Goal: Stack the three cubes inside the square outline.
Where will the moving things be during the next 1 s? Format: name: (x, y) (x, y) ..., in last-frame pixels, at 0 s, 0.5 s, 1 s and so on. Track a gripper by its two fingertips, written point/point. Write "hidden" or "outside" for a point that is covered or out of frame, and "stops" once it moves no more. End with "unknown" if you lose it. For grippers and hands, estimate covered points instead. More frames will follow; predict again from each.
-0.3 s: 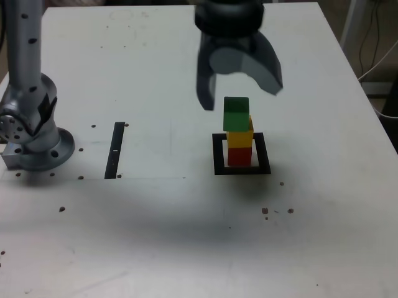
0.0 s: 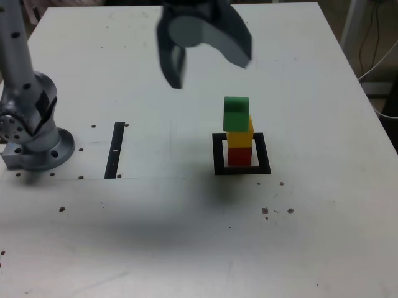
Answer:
gripper: (248, 84)/(184, 81) (161, 94)/(100, 87) (132, 135)/(75, 124)

